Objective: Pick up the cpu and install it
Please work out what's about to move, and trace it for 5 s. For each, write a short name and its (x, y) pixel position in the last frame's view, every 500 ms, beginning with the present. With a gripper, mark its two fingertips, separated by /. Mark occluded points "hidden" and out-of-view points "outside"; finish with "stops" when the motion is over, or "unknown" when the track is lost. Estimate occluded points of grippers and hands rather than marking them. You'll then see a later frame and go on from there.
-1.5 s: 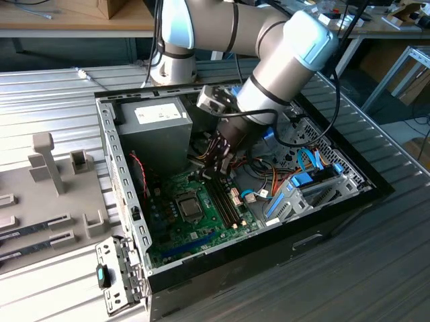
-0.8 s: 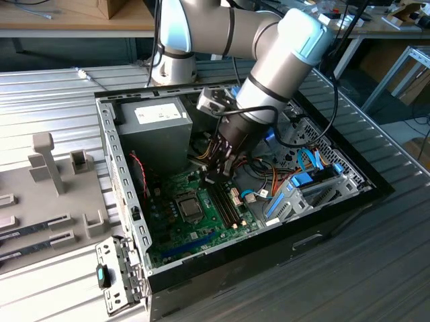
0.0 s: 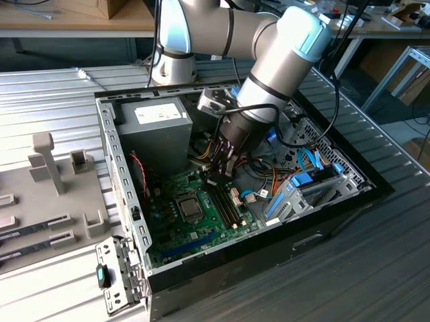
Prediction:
gripper: (207, 190)/(206, 190) (207, 187)/(207, 188) (211, 183)/(211, 183) (212, 182)/(212, 182) (219, 182)/(219, 182) (226, 181)/(226, 181) (229, 181)/(229, 181) (221, 181)/(221, 182) (213, 177)/(213, 177) (209, 174)/(209, 174) (203, 173)/(203, 173)

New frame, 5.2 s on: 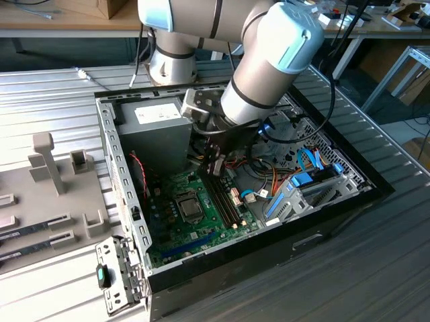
metal CPU socket lever: (200, 188) (200, 189) (200, 189) (200, 190) (200, 193) (200, 197) (200, 199) (200, 201) stops
gripper: (202, 174)/(202, 174) (200, 178)/(200, 178) (198, 182)/(198, 182) (199, 188)/(199, 188) (202, 193)/(202, 193) (203, 198)/(203, 198) (204, 205)/(204, 205) (205, 211)/(205, 211) stops

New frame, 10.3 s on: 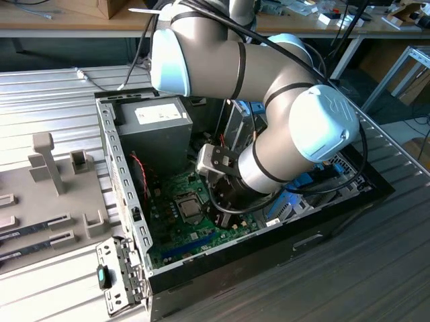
gripper: (209, 211)/(208, 211) (209, 213)/(209, 213) (208, 213)/(207, 213) (207, 212)/(207, 212) (207, 211)/(207, 211) (207, 210)/(207, 210) (208, 207)/(207, 207) (205, 199)/(205, 199) (203, 191)/(203, 191) (201, 186)/(201, 186) (204, 194)/(204, 195)

